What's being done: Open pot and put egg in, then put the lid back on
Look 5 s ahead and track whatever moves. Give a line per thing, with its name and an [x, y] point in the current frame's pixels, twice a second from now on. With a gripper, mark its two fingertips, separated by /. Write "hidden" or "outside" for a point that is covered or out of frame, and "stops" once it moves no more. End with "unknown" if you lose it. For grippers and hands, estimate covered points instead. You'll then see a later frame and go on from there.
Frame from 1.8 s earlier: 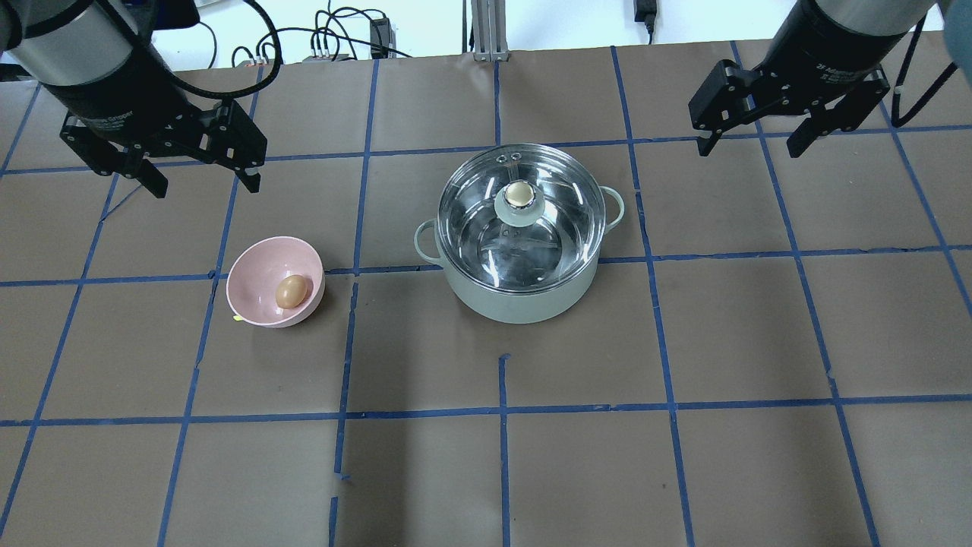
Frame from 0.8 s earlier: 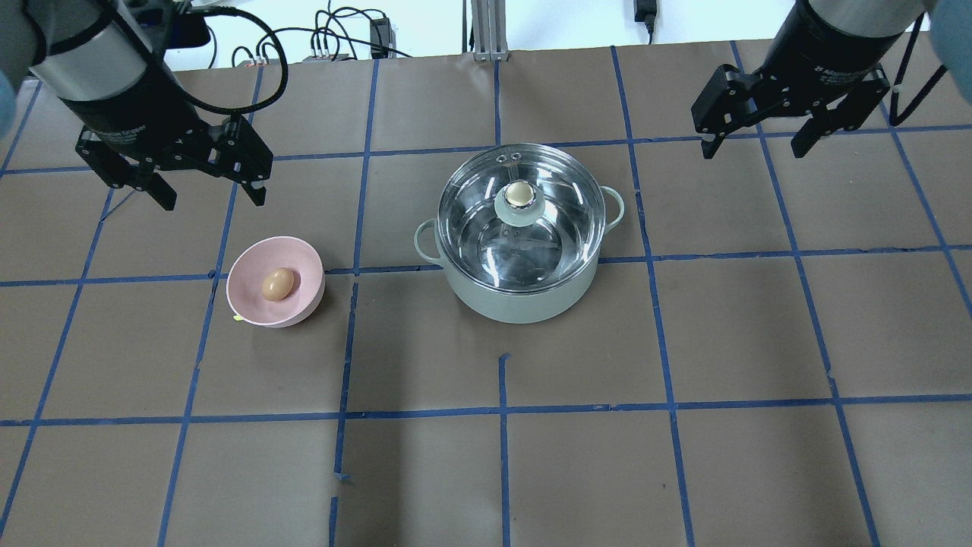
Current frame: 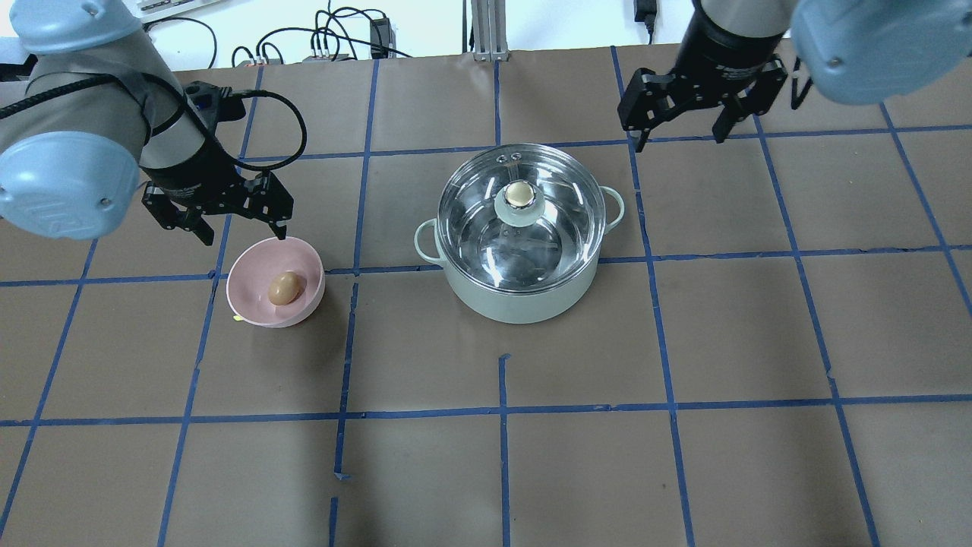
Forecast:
glass pot lid with knob: [521, 217] [521, 217] [521, 217] [521, 217] [537, 202] [554, 185] [616, 176] [687, 180] [694, 183] stops
robot's left gripper: [216, 244]/[283, 237] [222, 252]/[284, 248] [239, 255]/[296, 255] [240, 271]/[293, 276] [248, 279]/[300, 286] [248, 278]/[300, 286] [252, 281]/[302, 292] [258, 287]/[306, 299] stops
robot's right gripper: [633, 148]/[707, 141] [517, 160]/[583, 154] [496, 195]/[558, 187] [494, 200]/[555, 193] [504, 203]/[543, 198] [506, 184]/[541, 180] [612, 149]/[655, 148] [674, 156]/[720, 155] stops

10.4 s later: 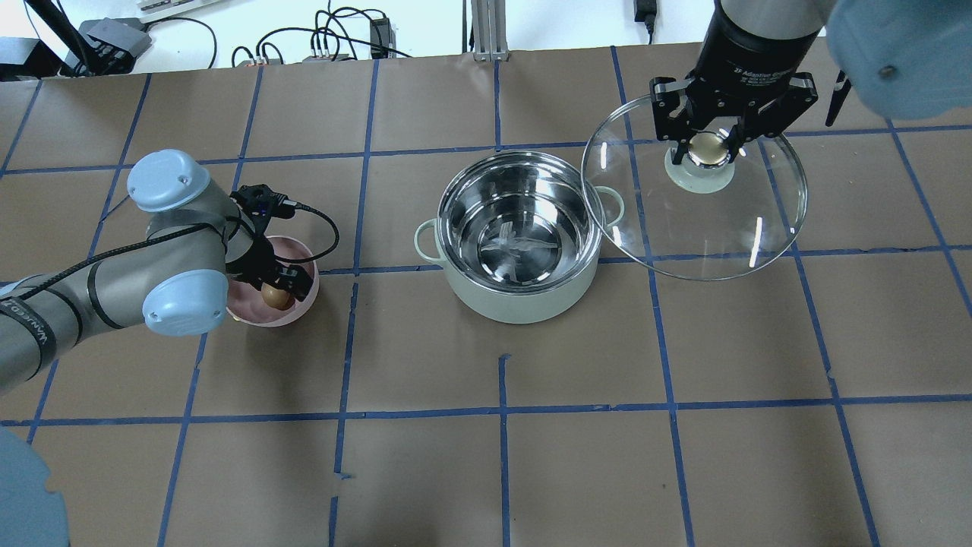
brown egg: [276, 295] [277, 295] [281, 295] [279, 291] [276, 286] [271, 260] [294, 221] [357, 210] [420, 199] hidden hidden
robot's left gripper: [266, 291]/[305, 300] [266, 292]/[305, 301] [271, 295]/[303, 302] [275, 296]/[299, 301] [271, 287]/[295, 292] [261, 266]/[287, 270] [288, 220]/[316, 223] [359, 191]/[389, 191] [420, 193]/[450, 193] [451, 201]/[480, 202] [460, 210]/[489, 212]

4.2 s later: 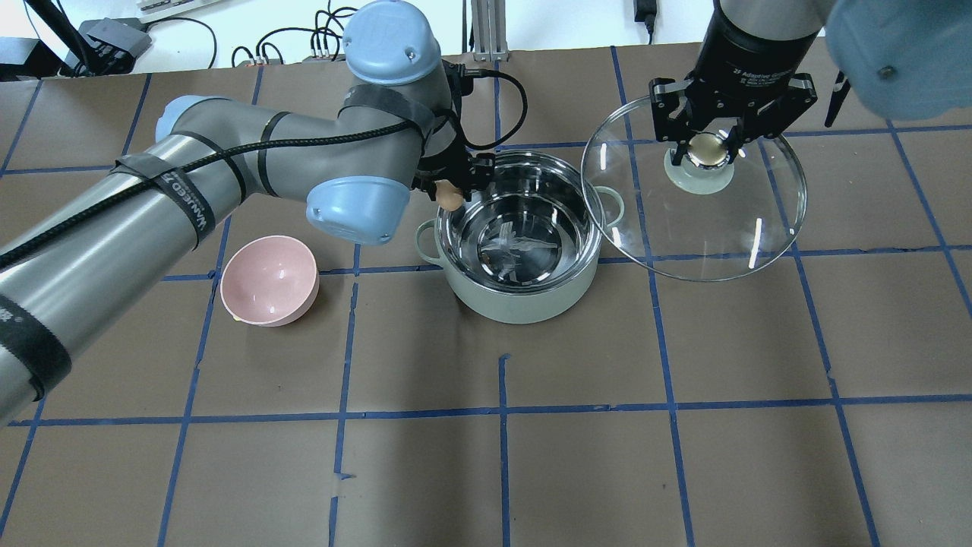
brown egg: [448, 195] hidden hidden hidden hidden [469, 237] stops
glass pot lid with knob: [694, 187] [694, 187] [694, 187] [694, 187] [694, 187] [693, 187] [687, 183] [629, 163] [551, 182] [516, 195] [516, 201]
robot's left gripper: [437, 196]/[467, 196] [458, 204]/[488, 206] [463, 217]/[491, 220] [461, 224]/[490, 227] [458, 225]/[492, 230] [442, 203]/[494, 209] [400, 185]/[458, 181] [310, 194]/[377, 186] [235, 200]/[316, 199] [184, 188]/[268, 186] [179, 185]/[263, 183]
robot's right gripper: [677, 161]/[723, 160] [677, 162]/[723, 161] [677, 161]/[723, 161] [677, 162]/[723, 161] [677, 162]/[723, 161] [677, 161]/[722, 161] [676, 157]/[721, 157] [618, 139]/[660, 138] [516, 164]/[552, 163] [499, 174]/[533, 173] [502, 183]/[536, 181]

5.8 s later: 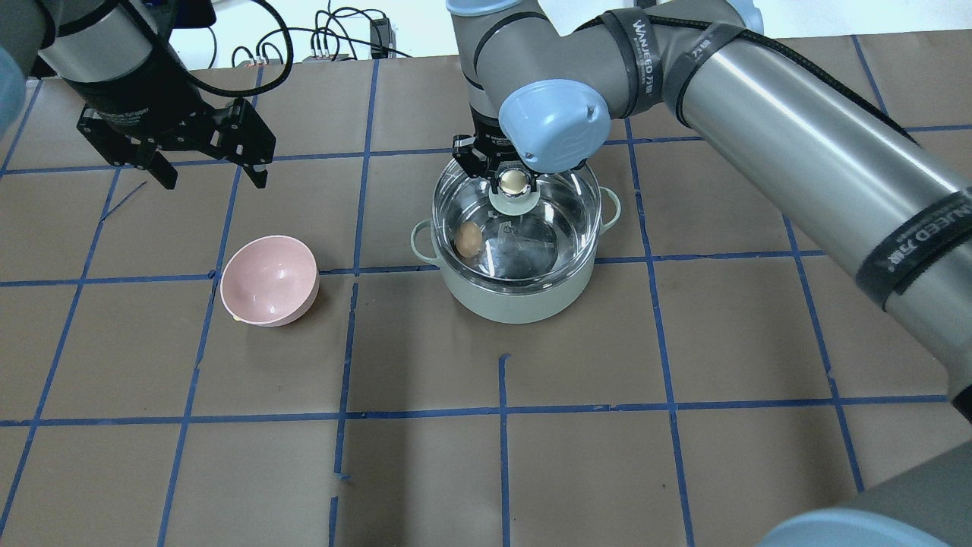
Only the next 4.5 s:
robot's right gripper: [501, 191]/[535, 190] [501, 194]/[534, 193] [500, 197]/[533, 196] [500, 200]/[533, 198] [500, 202]/[534, 200] [501, 204]/[534, 201] [502, 204]/[535, 202] [497, 194]/[551, 191] [591, 169]/[670, 163] [680, 163]/[766, 158]

